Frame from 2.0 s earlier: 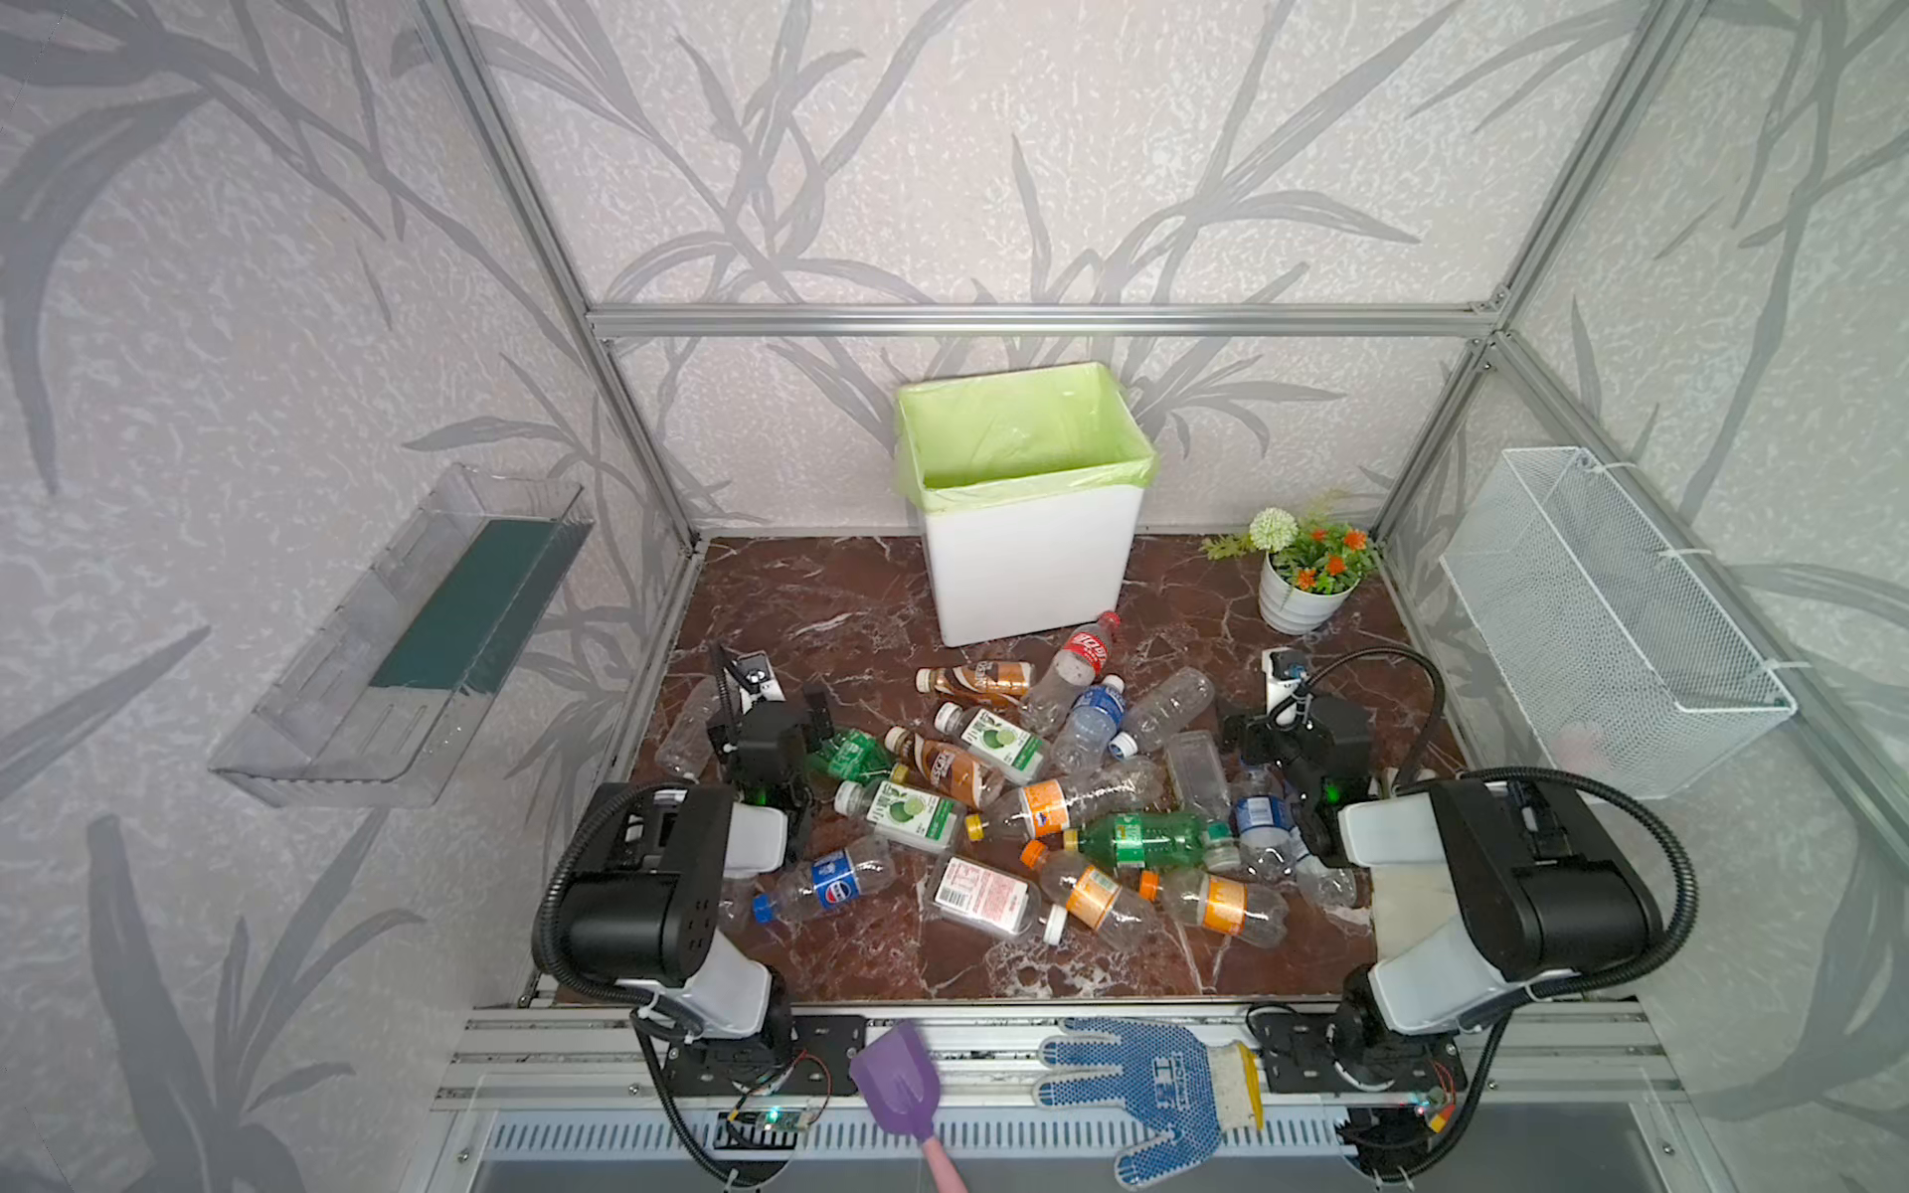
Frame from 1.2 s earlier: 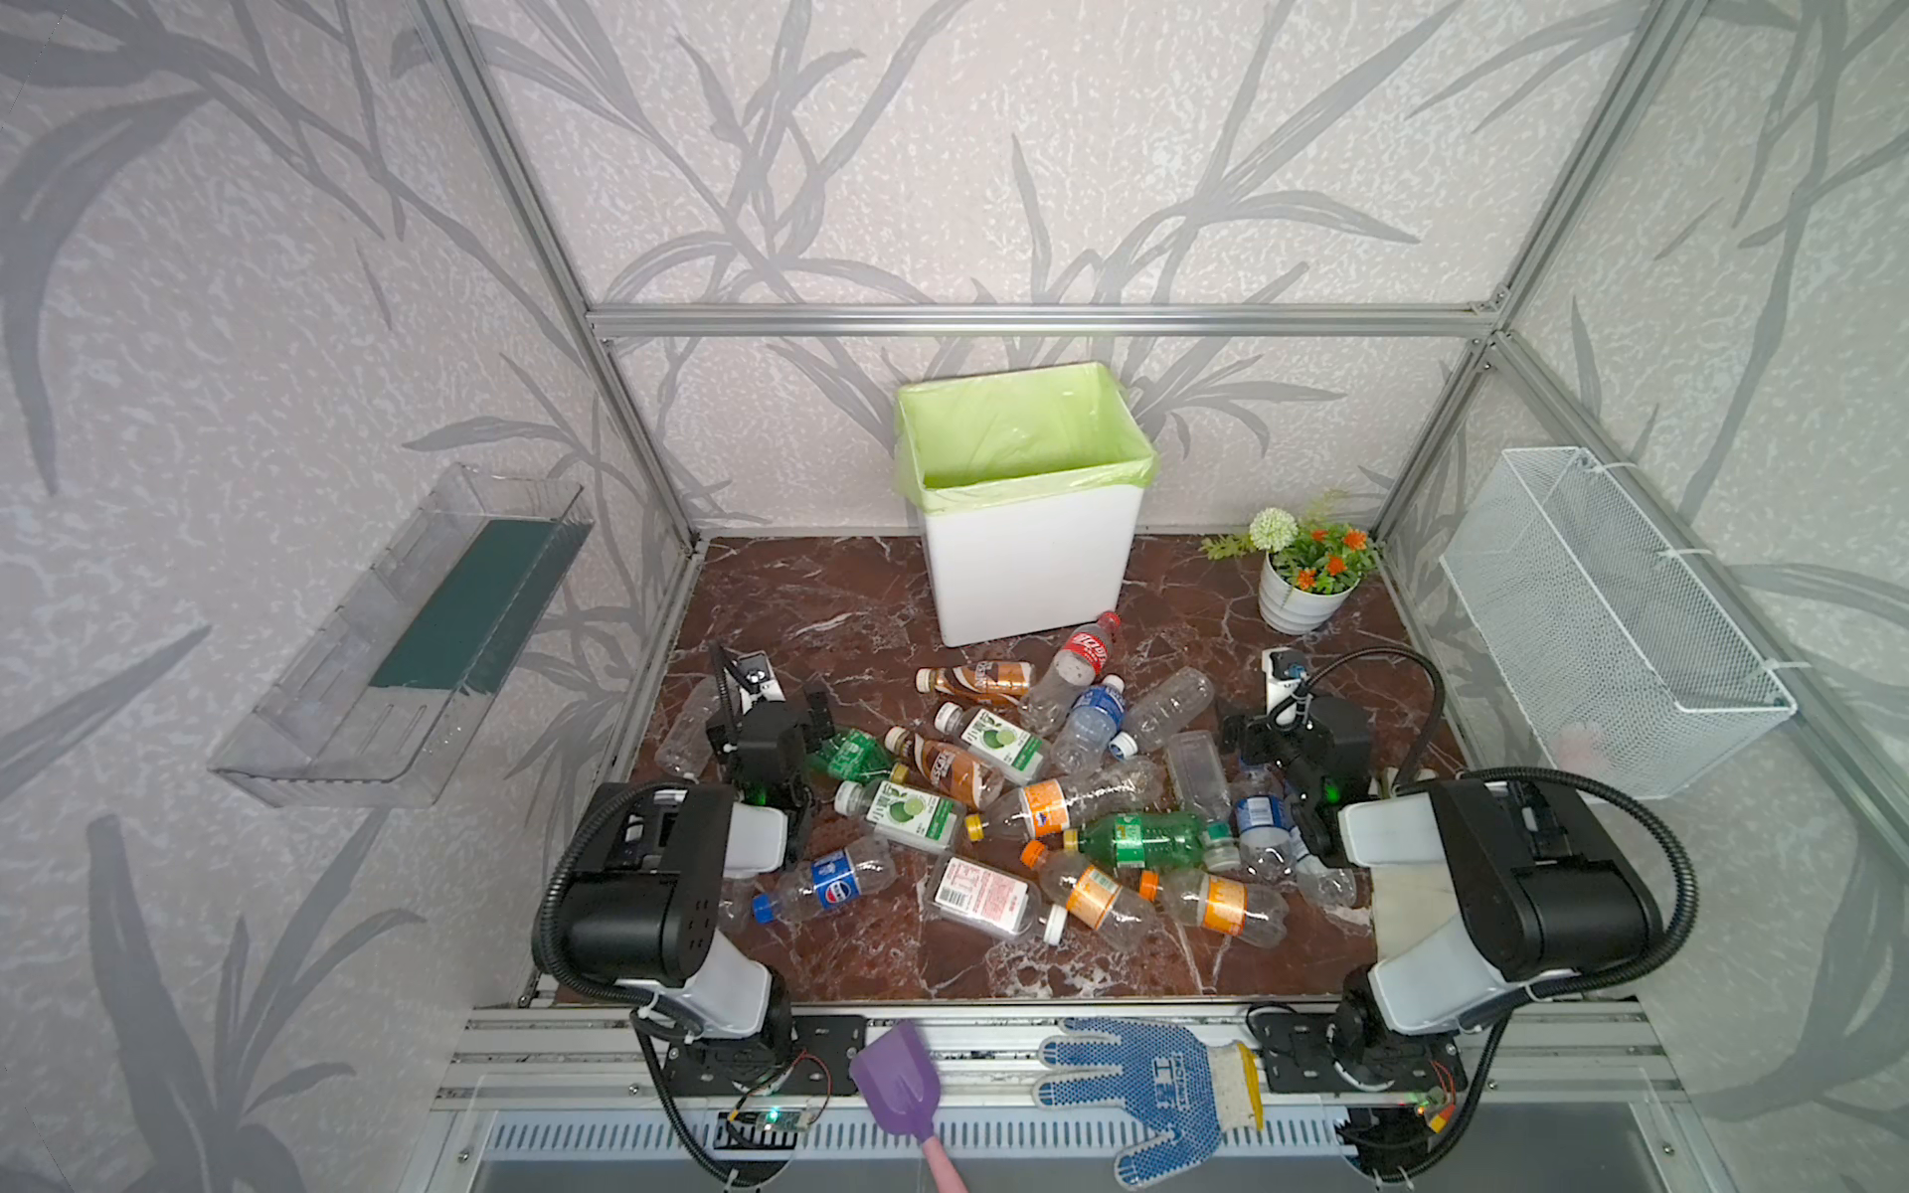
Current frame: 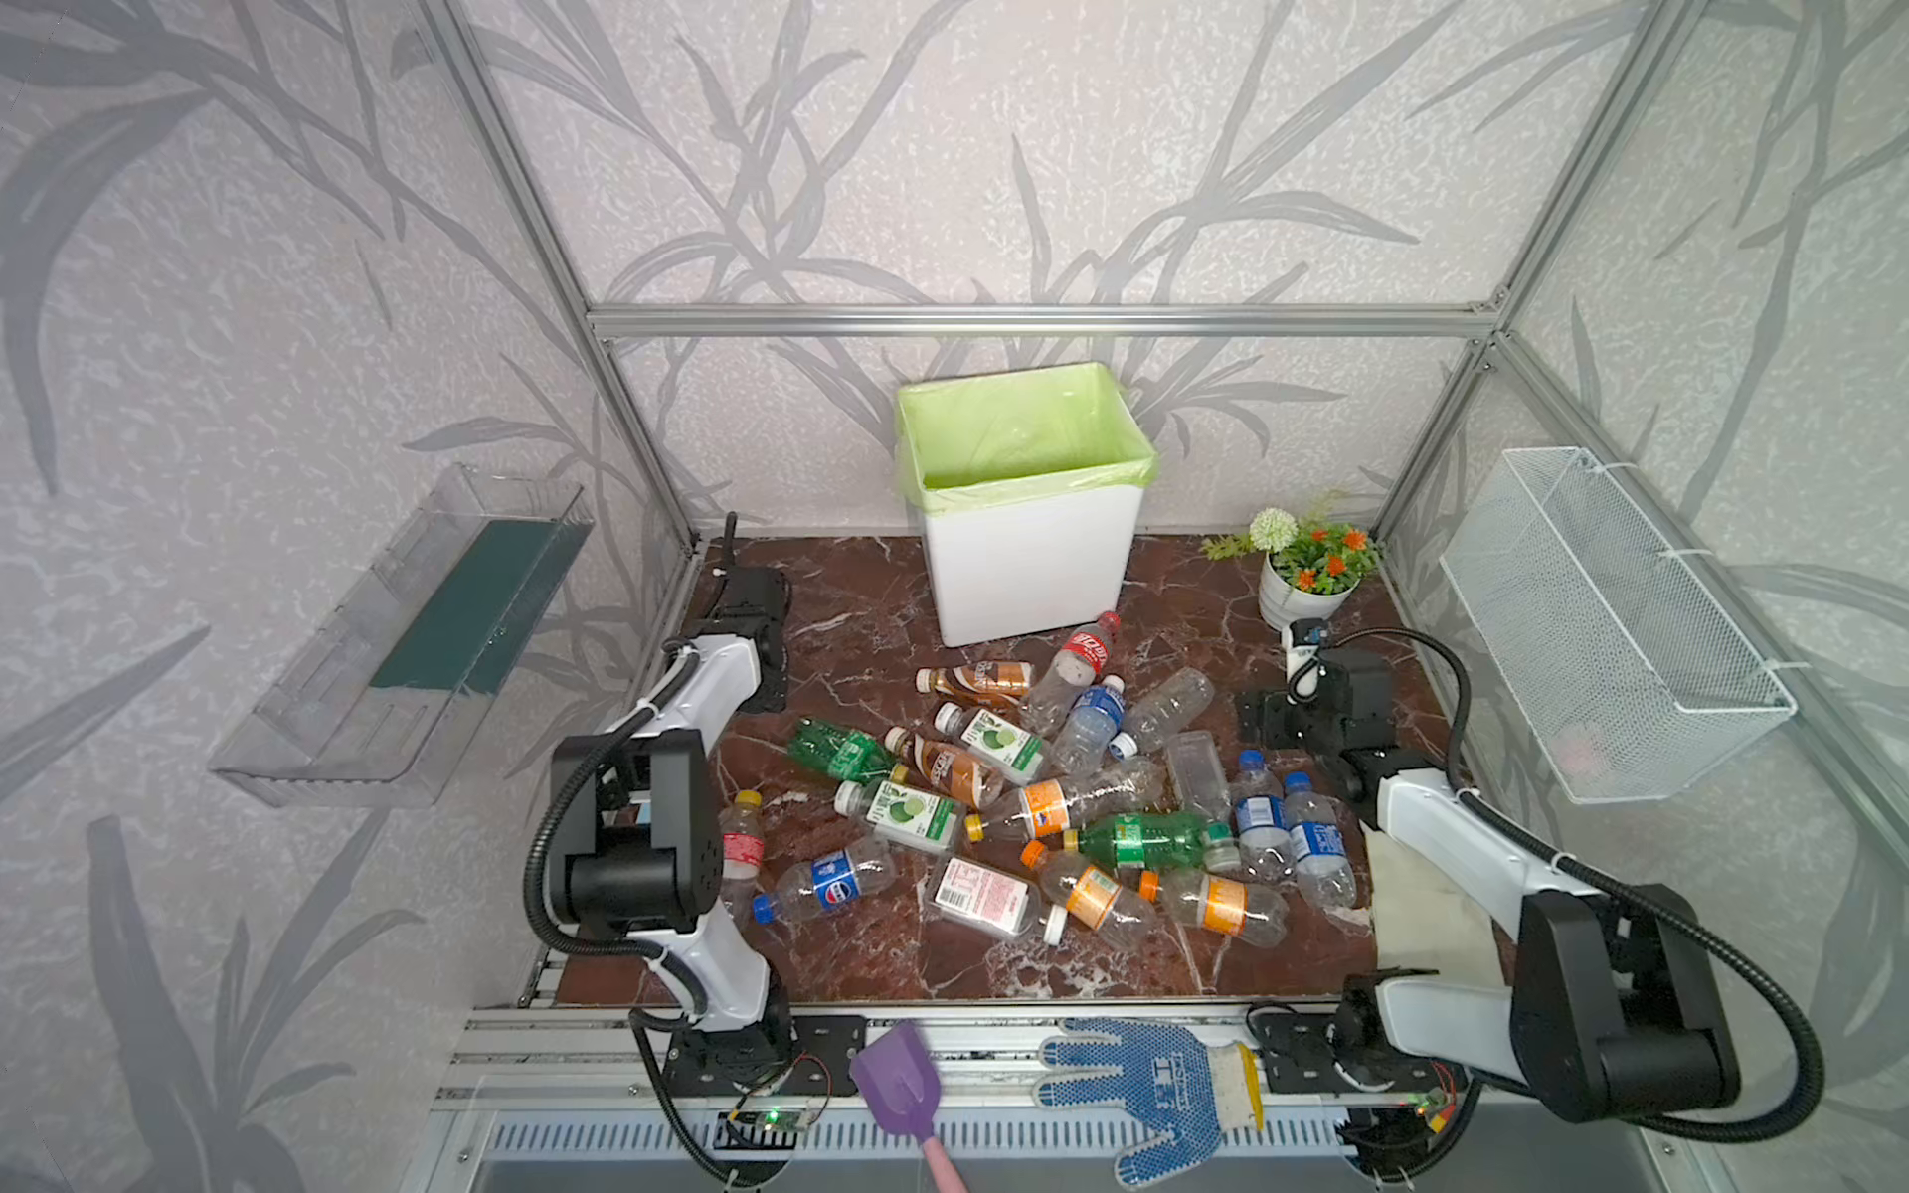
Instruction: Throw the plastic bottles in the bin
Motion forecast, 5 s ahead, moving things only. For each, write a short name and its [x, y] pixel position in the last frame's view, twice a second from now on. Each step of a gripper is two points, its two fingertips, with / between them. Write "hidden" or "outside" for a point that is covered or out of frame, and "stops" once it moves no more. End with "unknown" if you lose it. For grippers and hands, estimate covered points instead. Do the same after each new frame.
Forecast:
left gripper: [692, 692]/[778, 701] [689, 713]/[764, 716] [689, 713]/[749, 716] [661, 484]/[724, 468] [767, 372]/[825, 353] [976, 446]/[1018, 437] [910, 540]/[954, 522] [877, 626]/[916, 611] [868, 629]/[907, 617] stops
right gripper: [1244, 695]/[1289, 695] [1241, 701]/[1286, 701] [1241, 701]/[1286, 701] [1243, 692]/[1287, 693] [1247, 685]/[1291, 688] [1255, 687]/[1297, 692] [1265, 704]/[1307, 713] [1289, 752]/[1339, 764] [1292, 784]/[1348, 799] [1286, 811]/[1348, 826] [1278, 806]/[1335, 816]

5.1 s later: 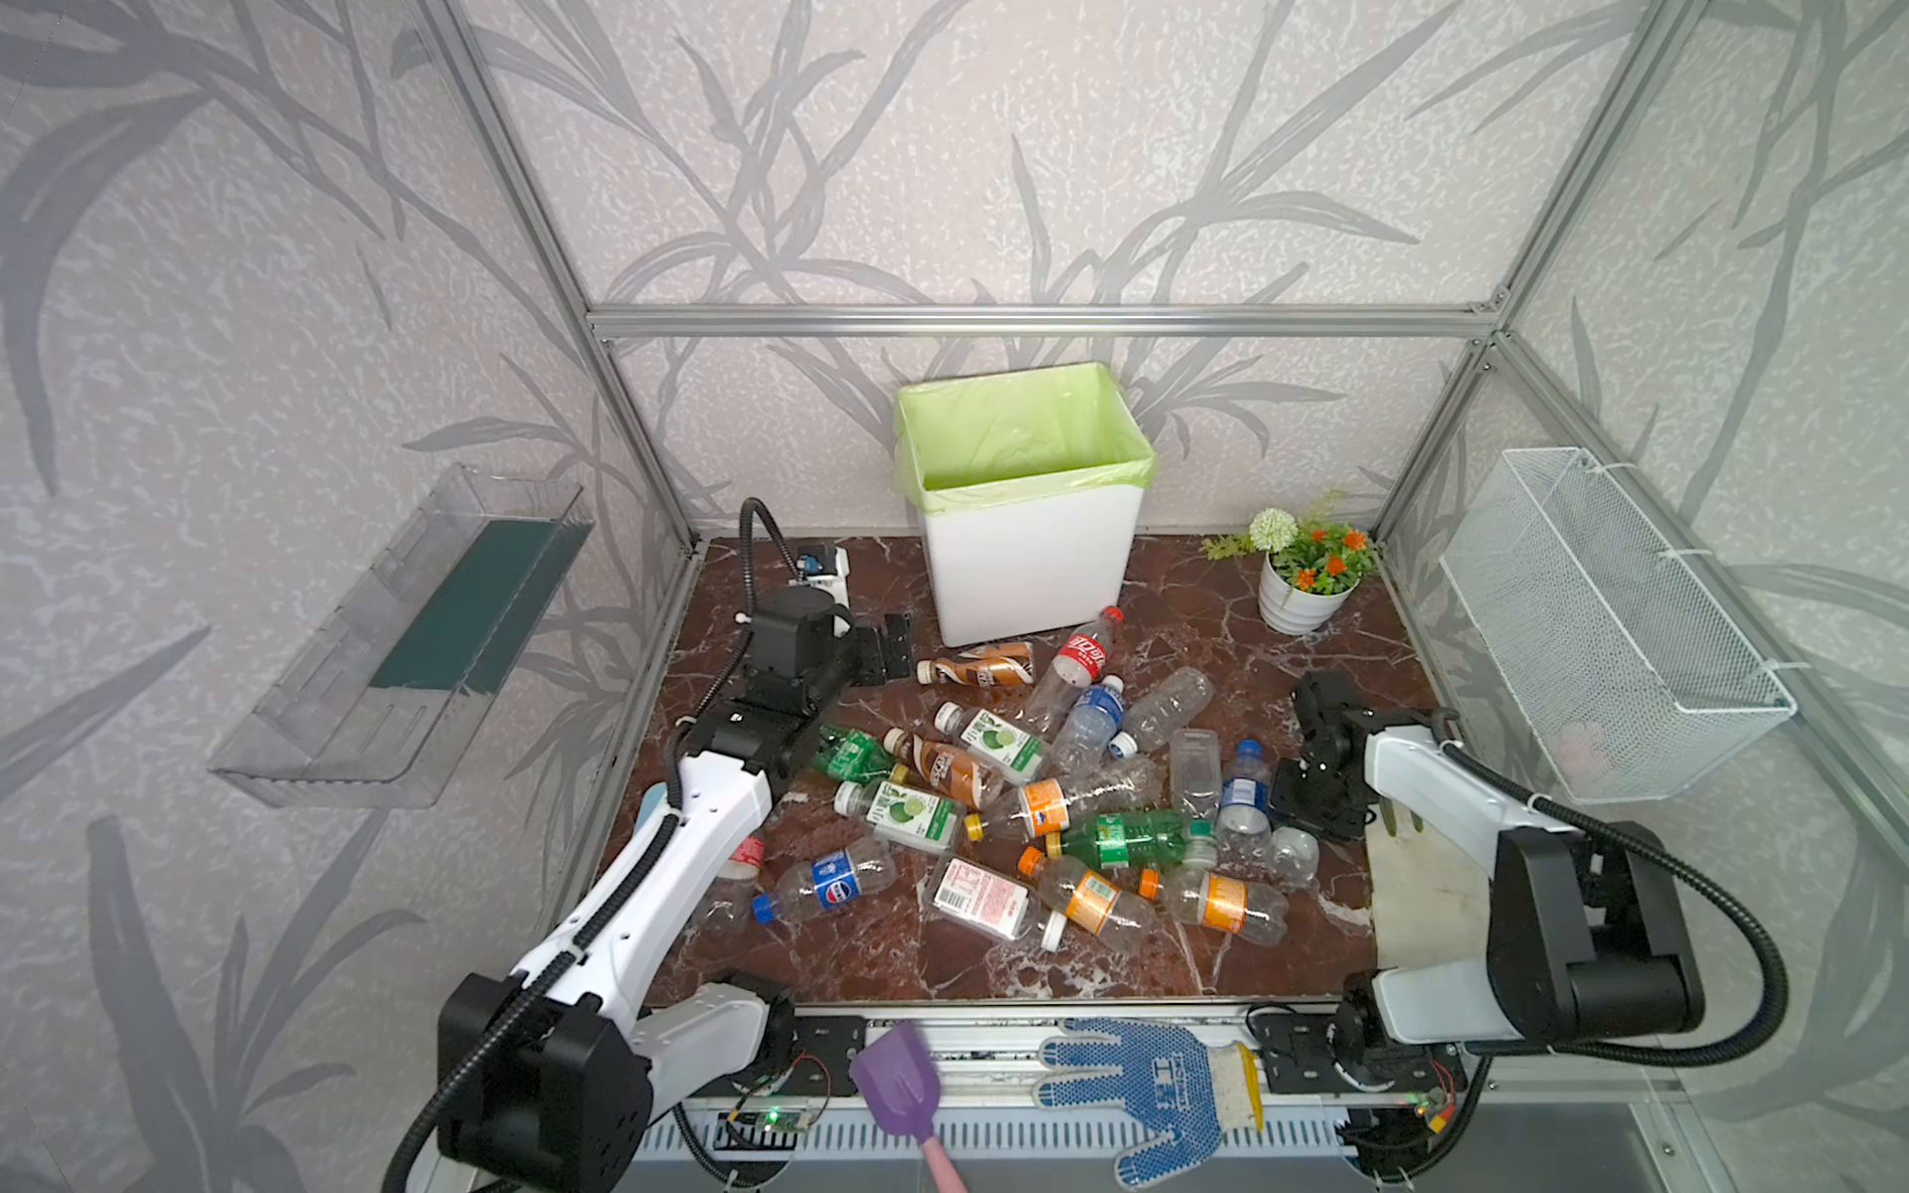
blue-label water bottle: [1298, 823] [1294, 564] [1381, 277] [1035, 429] hidden hidden hidden hidden hidden hidden hidden
Pepsi bottle with blue cap: [829, 880] [829, 880] [829, 880] [829, 880] [829, 880] [829, 880] [829, 880] [829, 880] [832, 885] [835, 886] [847, 721]
left gripper: [856, 629]/[898, 617] [835, 641]/[877, 629] [823, 665]/[868, 653] [820, 672]/[865, 664] [820, 680]/[868, 677] [871, 725]/[904, 740] [885, 755]/[916, 787] [850, 846]/[875, 901] [853, 861]/[874, 918] [853, 859]/[871, 910] [855, 704]/[883, 744]
right gripper: [1277, 805]/[1333, 814] [1274, 555]/[1318, 570] [1342, 283]/[1384, 319] [1060, 398]/[1090, 429] [1157, 364]/[1190, 426] [1232, 611]/[1268, 620] [1255, 644]/[1294, 653] [1262, 653]/[1301, 662] [1270, 659]/[1309, 670] stops

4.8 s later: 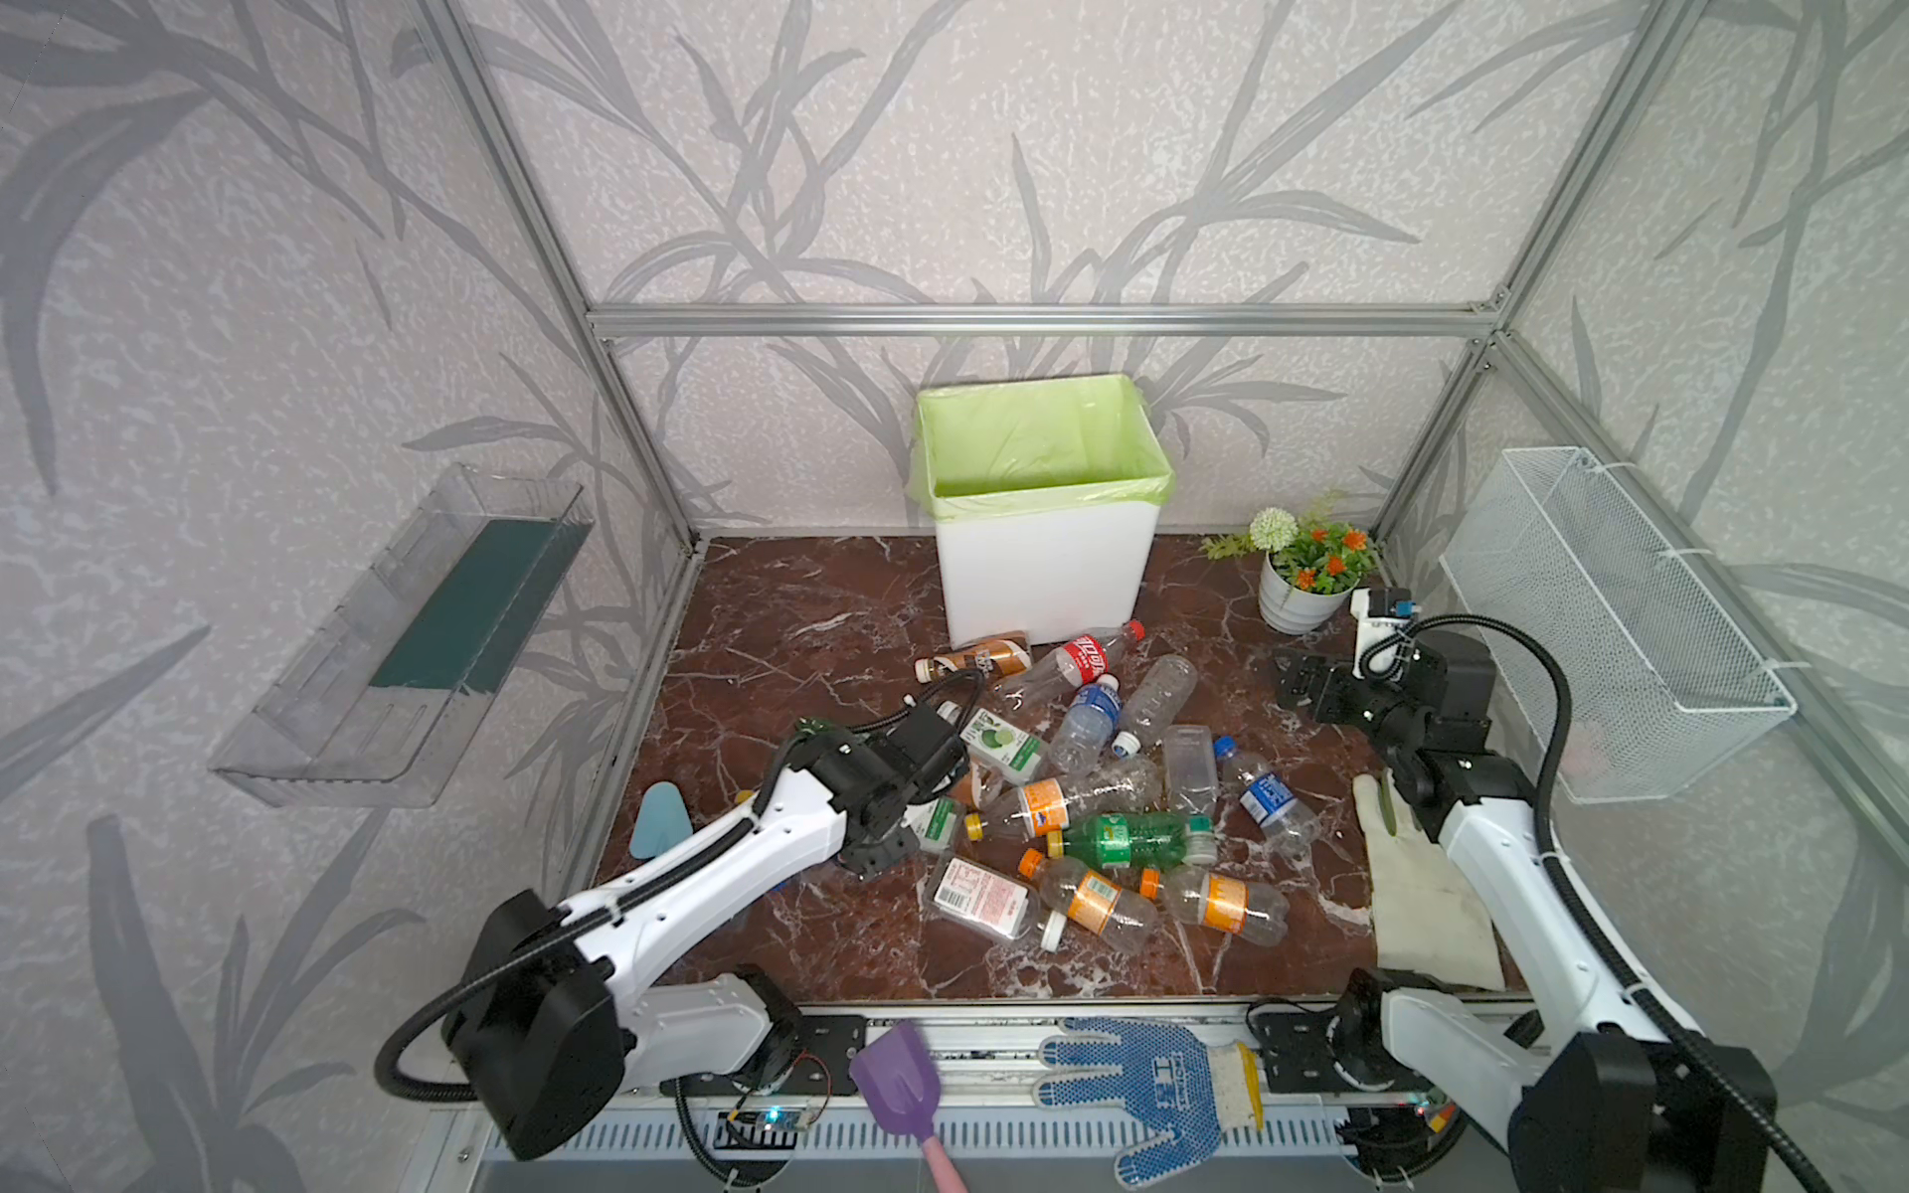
Pepsi bottle with blue cap: [835, 847] [871, 470] hidden hidden hidden hidden hidden hidden hidden hidden hidden
blue-label water bottle: [1265, 799] [1265, 799] [1265, 799] [1265, 799] [1265, 799] [1267, 802] [1275, 793] [1231, 573] [1170, 352] hidden hidden
left gripper: [853, 820]/[871, 871] [857, 473]/[907, 490] [954, 372]/[1013, 367] [953, 390]/[1017, 380] [870, 580]/[915, 566] [803, 639]/[850, 629] [781, 657]/[833, 648] [757, 666]/[823, 655] [740, 680]/[818, 668] [725, 697]/[810, 688] [722, 699]/[808, 697]
right gripper: [1277, 662]/[1315, 674] [1285, 662]/[1322, 674] [1289, 667]/[1326, 679] [1282, 682]/[1319, 695] [1248, 720]/[1279, 740] [1229, 759]/[1276, 753] [1233, 762]/[1279, 747] [1209, 565]/[1246, 574] [1150, 349]/[1185, 381] [1105, 407]/[1141, 438] [1203, 542]/[1238, 558]

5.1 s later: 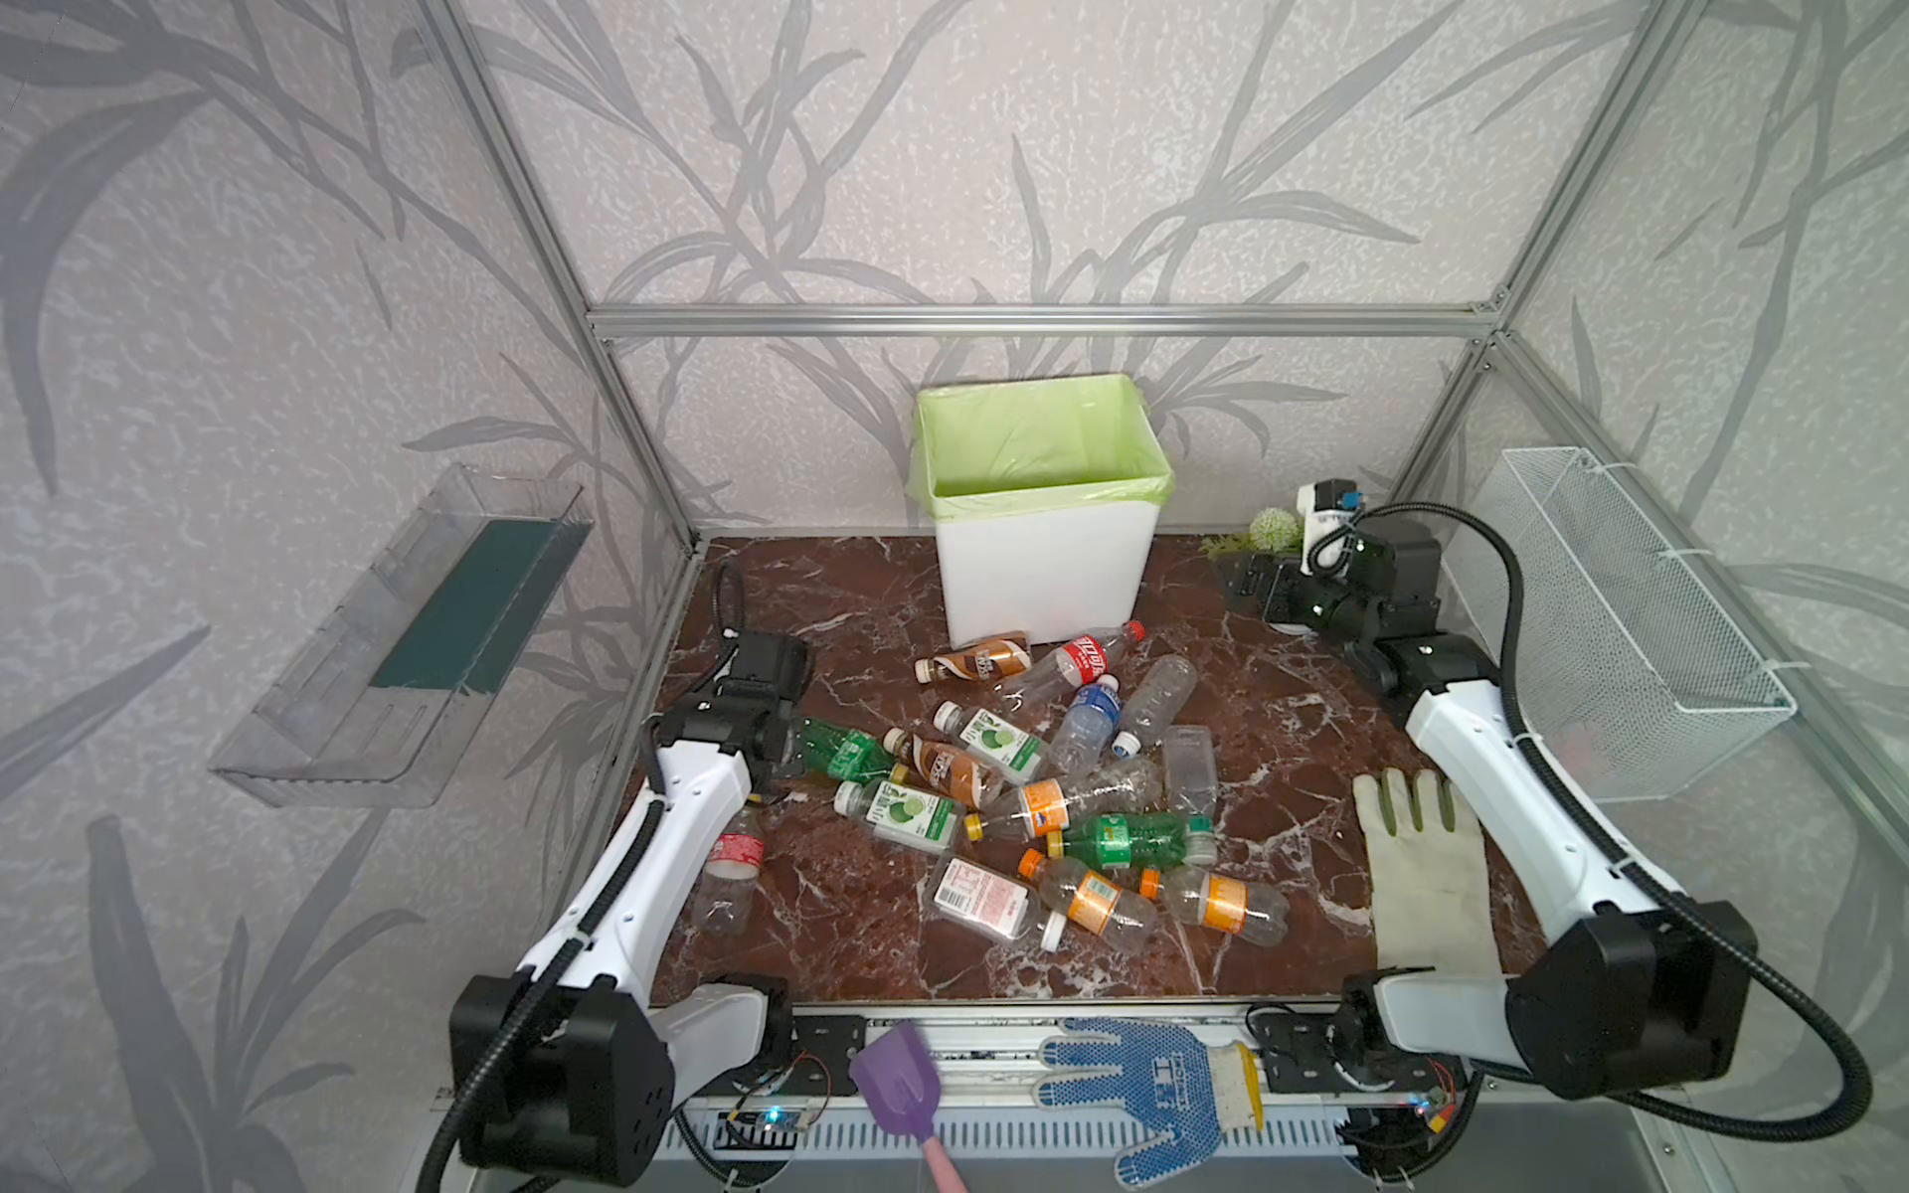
red-label bottle with yellow cap: [731, 865] [731, 865] [731, 865] [731, 868] [752, 852] [770, 784] [767, 328] hidden hidden hidden hidden
clear square bottle: [1190, 787] [1190, 787] [1190, 787] [1190, 787] [1190, 787] [1190, 787] [1190, 787] [1190, 787] [1190, 787] [1190, 787] [1234, 715]
left gripper: [722, 698]/[808, 698] [722, 767]/[796, 775] [719, 775]/[796, 778] [725, 823]/[802, 826] [731, 831]/[797, 826] [737, 784]/[793, 772] [749, 367]/[814, 343] [1044, 424]/[1089, 418] [960, 516]/[1005, 498] [835, 620]/[877, 605] [826, 654]/[867, 640]
right gripper: [1229, 570]/[1265, 582] [1274, 626]/[1312, 644] [1268, 635]/[1309, 656] [1265, 635]/[1307, 659] [1259, 643]/[1301, 665] [1256, 641]/[1298, 662] [1277, 620]/[1315, 641] [1277, 632]/[1315, 653] [1232, 677]/[1268, 695] [1169, 740]/[1220, 740] [1214, 669]/[1261, 677]

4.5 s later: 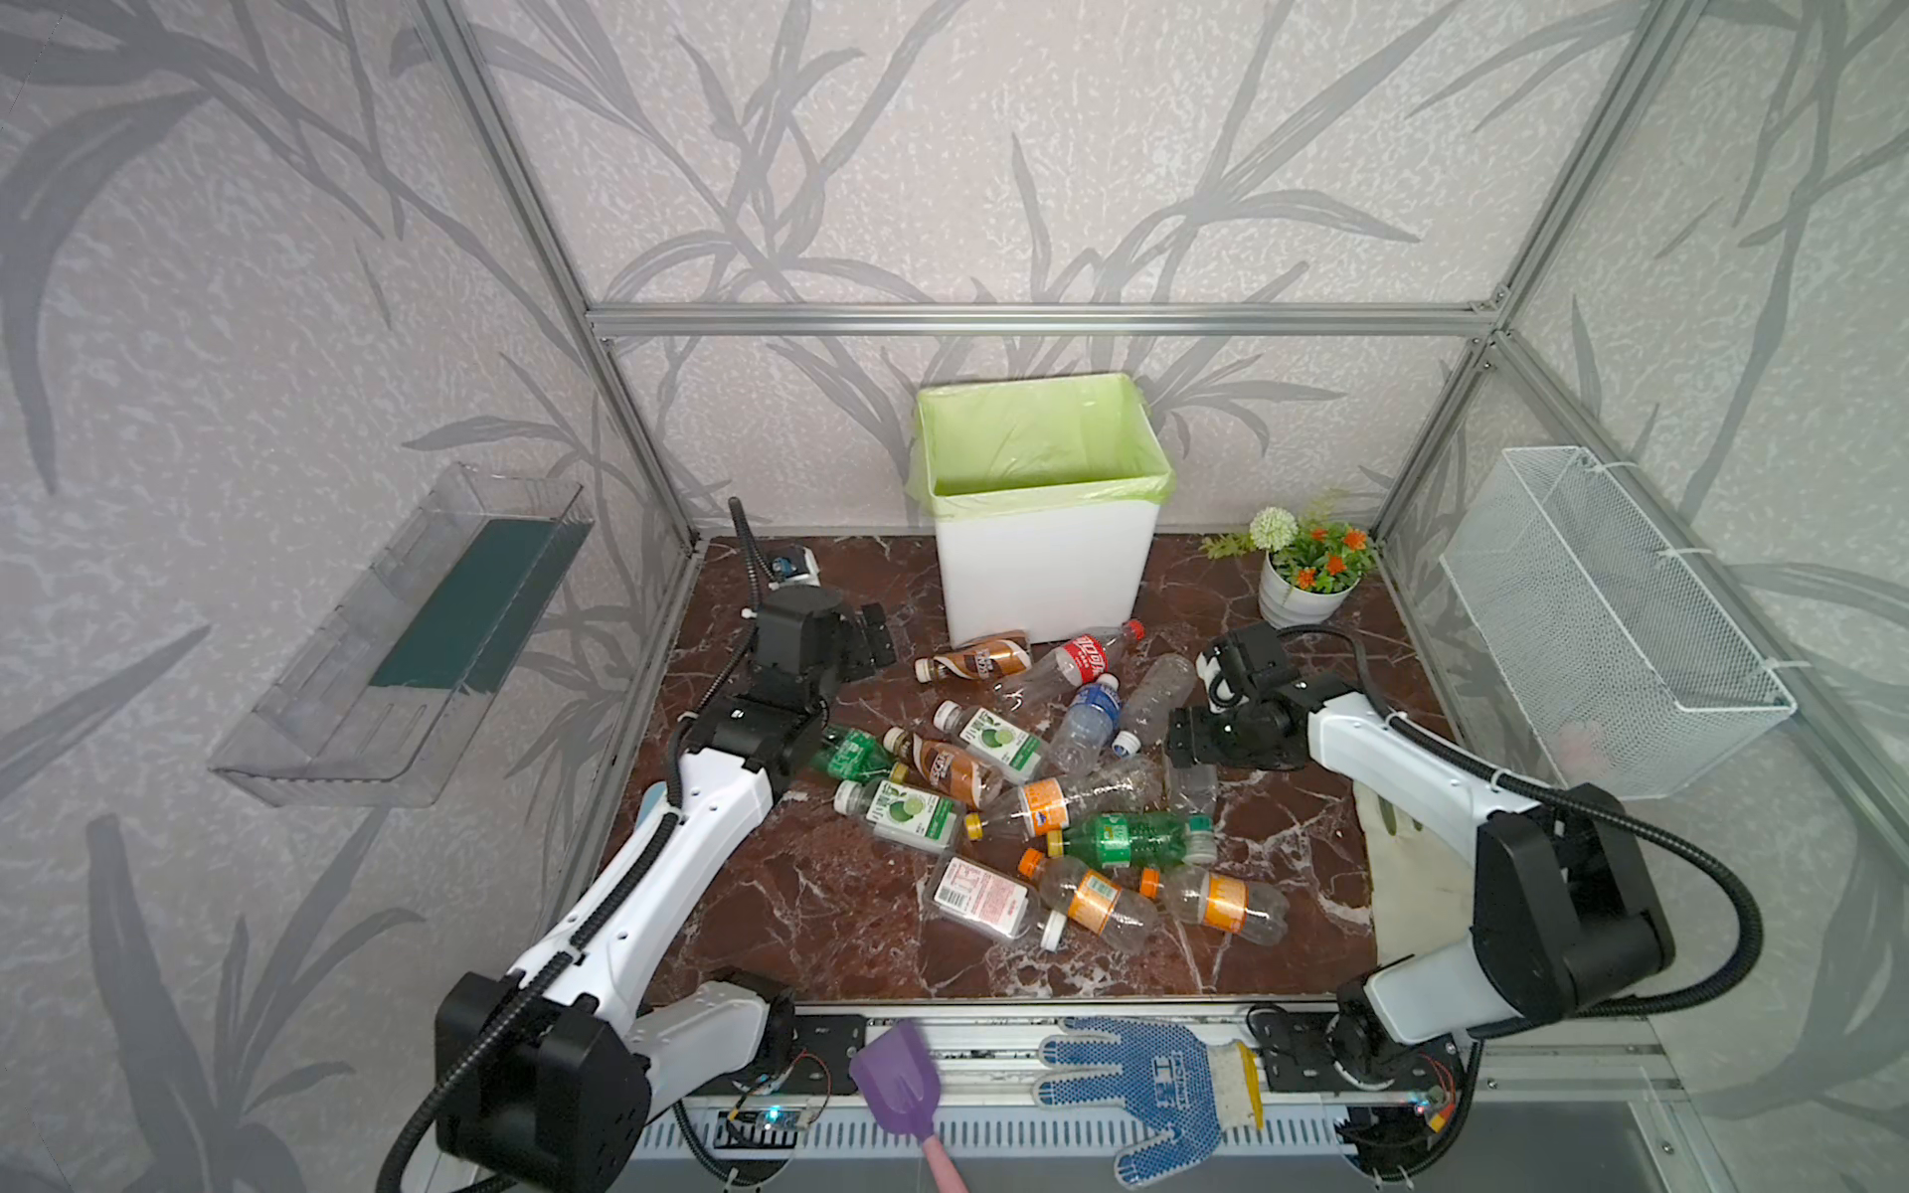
clear square bottle: [1190, 787] [1234, 715] [1277, 642] [1310, 418] [1116, 367] hidden hidden hidden hidden hidden hidden
green bottle with yellow cap: [844, 752] [844, 752] [844, 752] [844, 752] [844, 752] [844, 752] [844, 752] [844, 752] [848, 749] [865, 619] [891, 403]
left gripper: [835, 620]/[877, 605] [826, 654]/[867, 640] [817, 687]/[857, 674] [820, 716]/[857, 693] [820, 732]/[859, 701] [820, 752]/[859, 710] [820, 775]/[862, 725] [820, 784]/[868, 734] [827, 772]/[868, 734] [846, 636]/[885, 600] [875, 418]/[913, 378]
right gripper: [1169, 740]/[1220, 740] [1214, 669]/[1261, 677] [1259, 599]/[1302, 614] [1309, 373]/[1341, 423] [1121, 356]/[1153, 402] [1148, 426]/[1178, 489] [1238, 635]/[1277, 656] [1256, 674]/[1292, 692] [1264, 676]/[1300, 694] stops

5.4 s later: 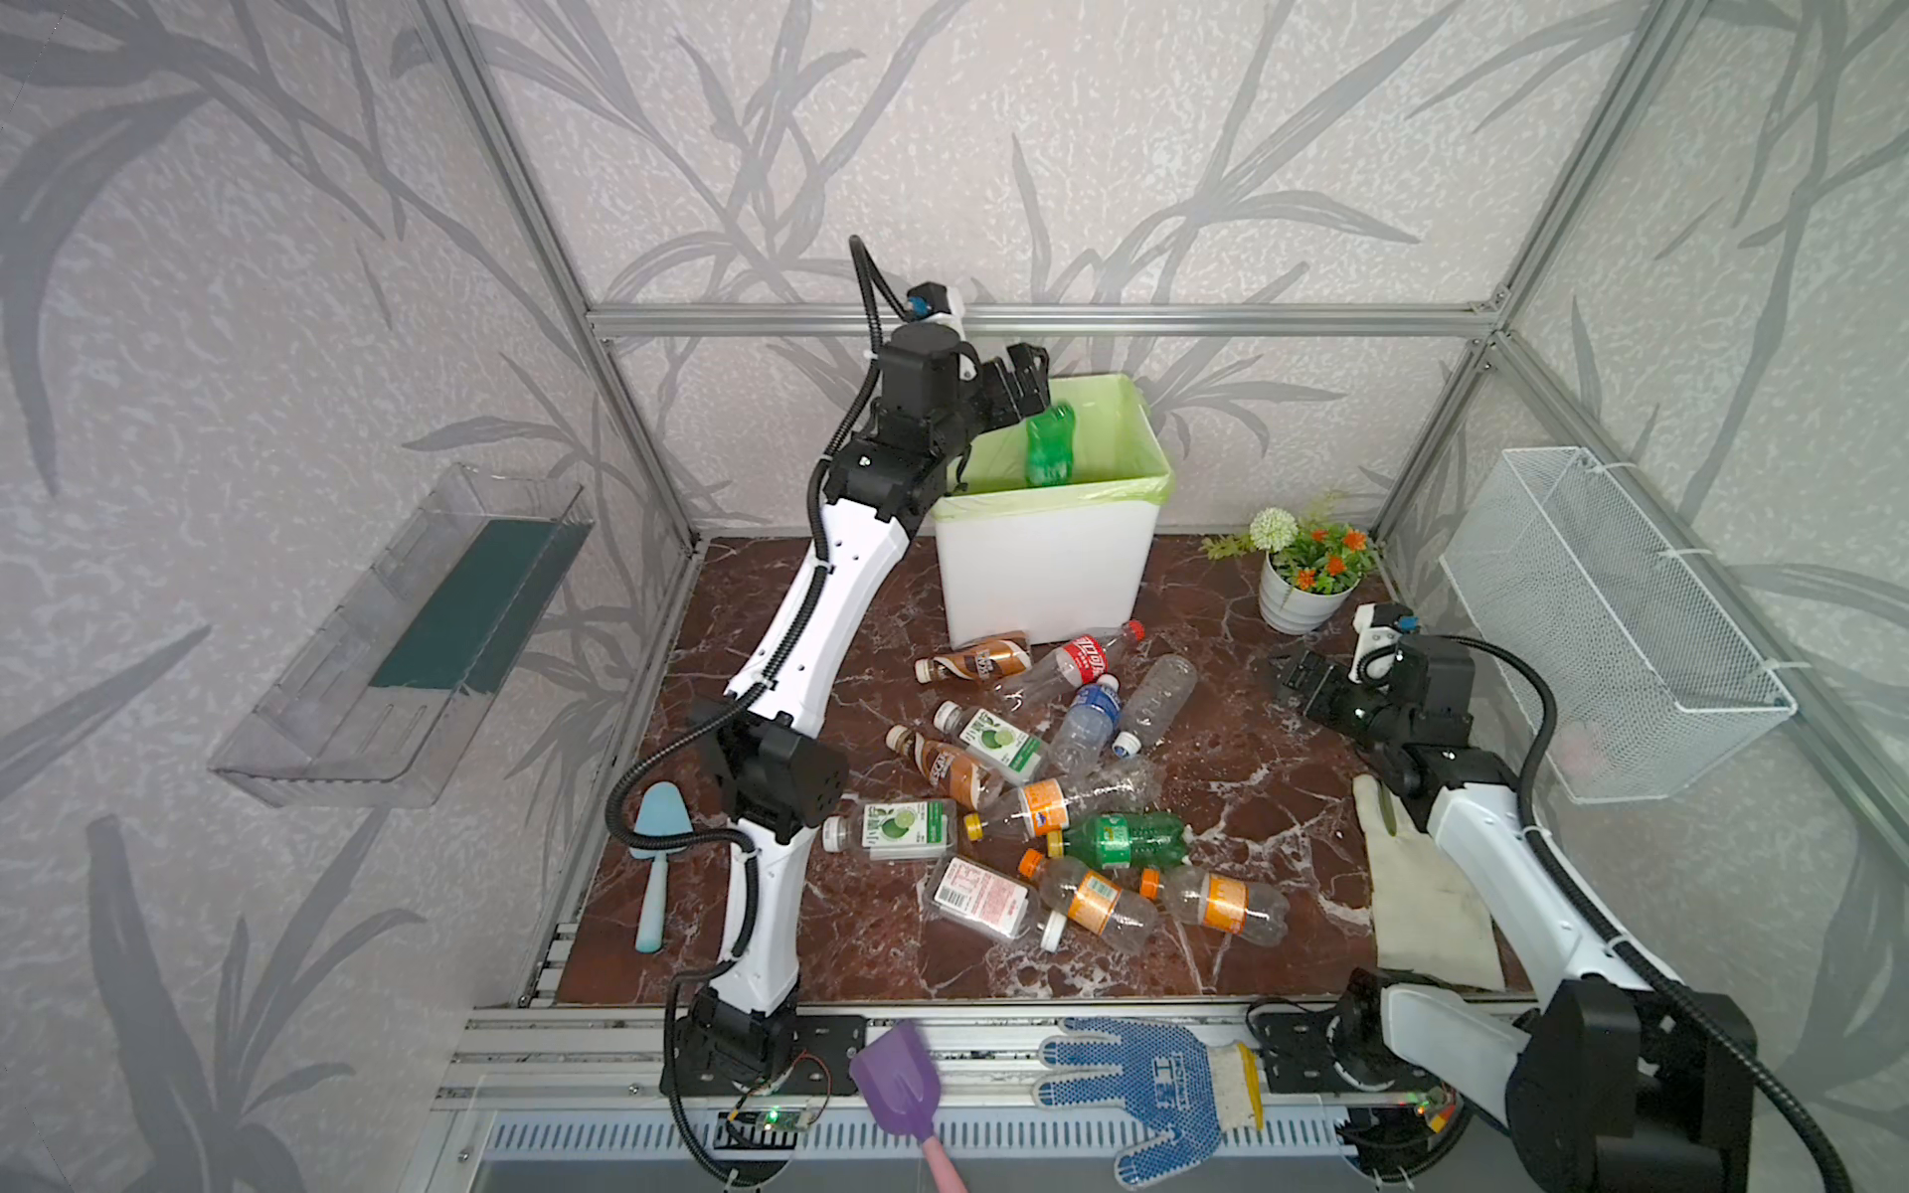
orange-label bottle with orange cap: [1092, 901] [1092, 901] [1092, 901] hidden hidden hidden hidden hidden [1023, 558] [969, 391] [980, 419]
left gripper: [999, 367]/[1041, 346] [931, 424]/[972, 400] [958, 629]/[987, 611] [1032, 823]/[1064, 775] [1076, 942]/[1110, 877] [1074, 947]/[1112, 884] [1071, 944]/[1108, 888] [1066, 931]/[1102, 879] [1009, 671]/[1063, 678] [940, 376]/[1001, 379] [959, 334]/[1016, 320]
right gripper: [1274, 665]/[1309, 683] [1277, 683]/[1312, 701] stops

